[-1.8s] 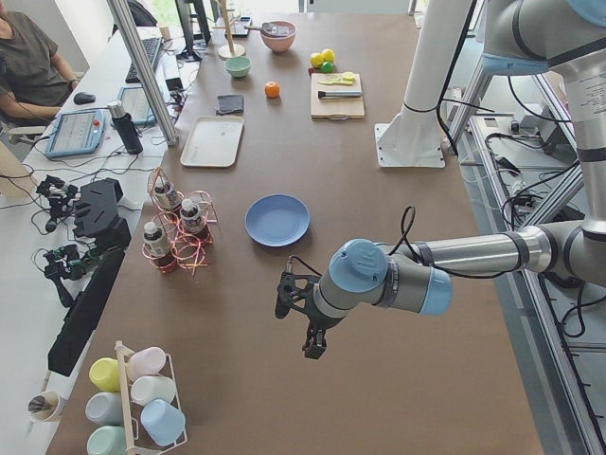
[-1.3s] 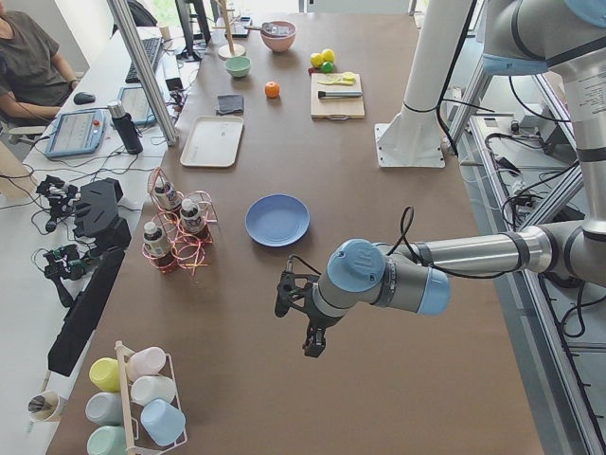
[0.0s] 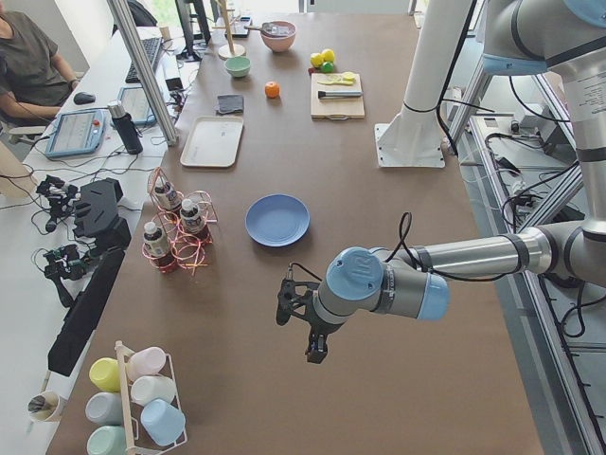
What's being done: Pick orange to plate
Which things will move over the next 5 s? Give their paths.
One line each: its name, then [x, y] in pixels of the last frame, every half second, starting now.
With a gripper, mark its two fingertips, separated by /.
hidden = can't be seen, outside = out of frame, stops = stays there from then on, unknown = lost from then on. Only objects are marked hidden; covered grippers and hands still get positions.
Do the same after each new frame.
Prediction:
blue plate: [277, 220] [277, 220] [277, 220] [277, 220] [277, 220] [277, 220] [277, 220] [277, 220] [277, 218] [277, 212] [274, 171]
robot's left gripper: [310, 352]/[314, 315] [311, 355]/[315, 318] [313, 354]/[314, 316] [310, 340]/[311, 304] [297, 313]/[298, 280] [288, 288]/[290, 260] [284, 262]/[285, 238] [283, 258]/[283, 242] [283, 254]/[283, 243] [282, 239]/[282, 238] [281, 196]/[281, 195]
robot's right gripper: [314, 1]/outside [314, 3]/outside [315, 3]/outside [314, 3]/outside [313, 7]/[310, 1] [313, 11]/[309, 5] [313, 14]/[308, 8] [313, 16]/[308, 10] [314, 18]/[309, 12] [311, 18]/[307, 12] [294, 28]/[292, 23]

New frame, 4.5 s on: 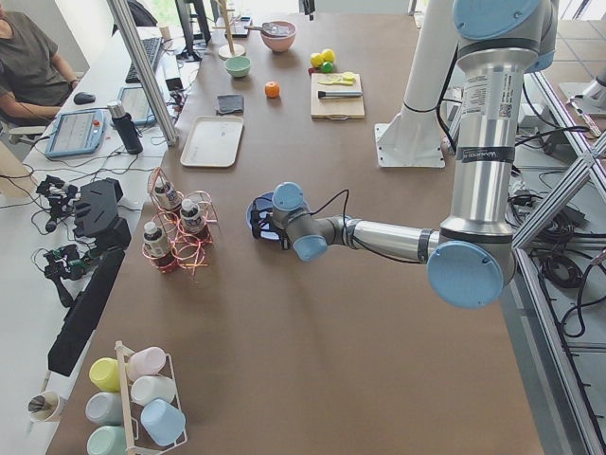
blue plate: [277, 216] [275, 175] [285, 147] [298, 139] [306, 141] stops
orange: [272, 89] [272, 89] [272, 89] [272, 89] [272, 89] [272, 89] [272, 90] [275, 91] [283, 92] [292, 92] hidden
robot's left gripper: [282, 241]/[282, 240] [280, 201]/[280, 200] [293, 162]/[293, 162] [312, 157]/[312, 156] [316, 159]/[316, 159] [317, 158]/[317, 157] [319, 161]/[316, 151] [321, 163]/[316, 147] [320, 159]/[315, 143] [304, 164]/[300, 146] [291, 186]/[289, 167]
robot's right gripper: [312, 18]/[308, 12] [295, 26]/[293, 21] [289, 52]/[288, 43] [288, 69]/[287, 60] [286, 82]/[285, 72] [279, 90]/[278, 80] [273, 91]/[273, 81] [270, 92]/[270, 82] [268, 82]/[269, 75] [285, 85]/[288, 79] [304, 118]/[307, 110]

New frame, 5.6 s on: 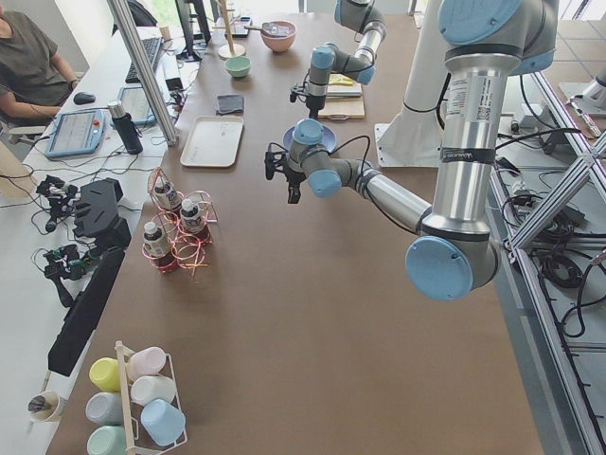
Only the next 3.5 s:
robot's left gripper: [290, 203]/[289, 183] [290, 203]/[289, 183] [284, 200]/[283, 179] [259, 224]/[262, 201] [253, 276]/[260, 248] [266, 317]/[274, 281] [272, 329]/[279, 291] [277, 333]/[282, 295]
robot's right gripper: [309, 137]/[311, 129] [310, 140]/[311, 131] [307, 136]/[310, 125] [296, 91]/[297, 82] [291, 30]/[288, 22] outside outside outside

